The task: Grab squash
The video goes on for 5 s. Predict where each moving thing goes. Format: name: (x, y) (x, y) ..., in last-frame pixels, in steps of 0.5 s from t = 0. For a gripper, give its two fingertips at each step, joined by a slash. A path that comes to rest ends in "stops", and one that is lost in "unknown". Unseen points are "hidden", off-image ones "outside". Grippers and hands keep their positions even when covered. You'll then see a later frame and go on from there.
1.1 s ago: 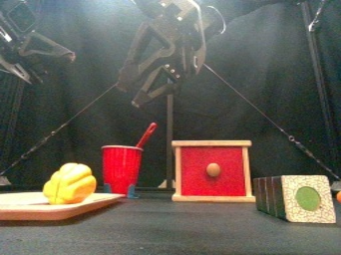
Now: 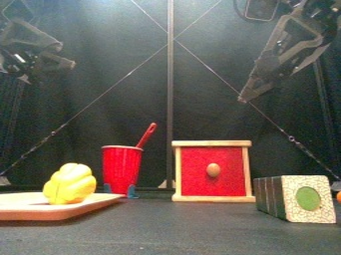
yellow squash: (70, 184) (70, 184) (70, 184) (70, 184) (70, 184) (77, 185) (81, 185) stops
robot's left gripper: (72, 65)/(55, 45) (69, 112)/(37, 92) (72, 132)/(43, 113) (68, 136)/(41, 121) (72, 143)/(51, 140) (77, 164)/(59, 168) (78, 170)/(59, 177) (93, 135)/(68, 137) (110, 137)/(84, 149) (95, 147)/(58, 152) (100, 135)/(68, 148)
robot's right gripper: (257, 57)/(242, 85) (272, 54)/(253, 84) (283, 39)/(259, 73) (279, 34)/(258, 69) (276, 46)/(258, 80) (276, 47)/(257, 80) (276, 48)/(258, 80) (276, 49)/(258, 81) (277, 49)/(258, 82) (277, 53)/(258, 85) (277, 52)/(258, 84)

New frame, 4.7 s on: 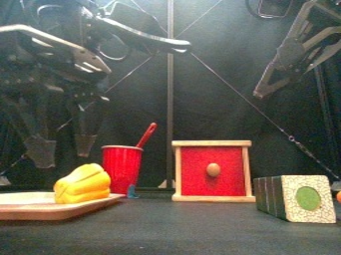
yellow squash: (82, 185) (82, 185) (82, 185) (82, 185) (82, 185) (82, 185) (80, 185) (68, 184) (53, 184) (47, 185) (55, 172)
robot's left gripper: (92, 149)/(55, 158) (71, 148)/(27, 155) (83, 107)/(47, 121) (107, 132)/(74, 153) (95, 135)/(91, 152) (78, 148)/(99, 158) (75, 169)/(98, 180) (66, 175)/(90, 186) (57, 175)/(83, 183) (50, 179)/(77, 186) (57, 172)/(84, 176)

